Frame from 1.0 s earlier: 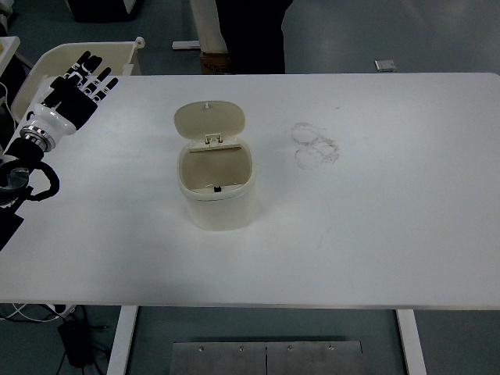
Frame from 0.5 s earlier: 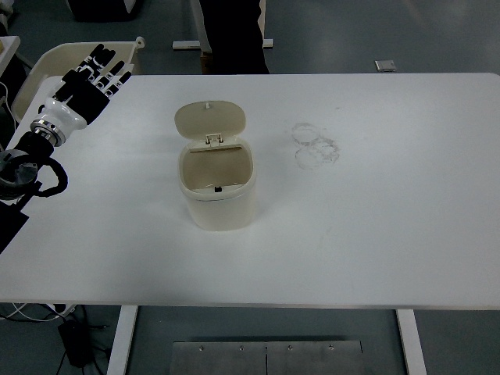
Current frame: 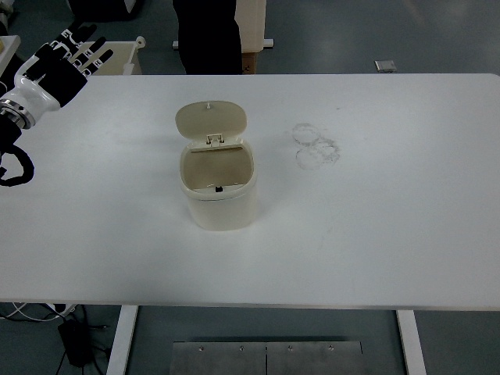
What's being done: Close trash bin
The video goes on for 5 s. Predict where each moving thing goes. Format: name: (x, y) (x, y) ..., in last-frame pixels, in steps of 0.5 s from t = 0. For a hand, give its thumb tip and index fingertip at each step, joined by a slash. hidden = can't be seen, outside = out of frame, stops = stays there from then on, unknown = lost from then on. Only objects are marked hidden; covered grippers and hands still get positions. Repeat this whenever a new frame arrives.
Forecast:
small cream lidded trash bin: (216, 170) (216, 170) (216, 170) (216, 170) (216, 172) (217, 178) (218, 182) (219, 183) (222, 186) (227, 186) (227, 186)
black and white robot hand: (62, 50)/(80, 23) (61, 41)/(81, 4) (135, 41)/(143, 11) (183, 91)/(193, 63) (199, 130)/(208, 100) (210, 165)/(219, 133) (213, 196)/(225, 164) (205, 210)/(222, 181) (201, 216)/(219, 192) (206, 181)/(213, 144) (166, 37)/(184, 17)

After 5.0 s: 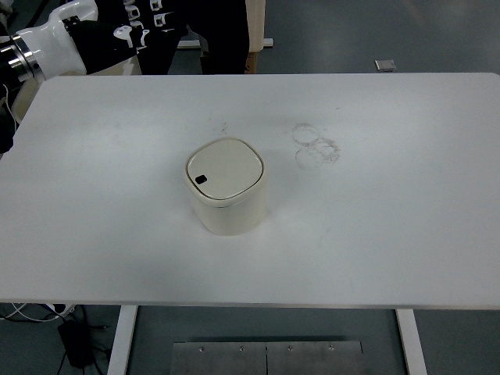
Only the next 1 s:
black and white robot hand: (166, 37)/(184, 17) (117, 19)/(142, 1) (104, 36)/(124, 13)

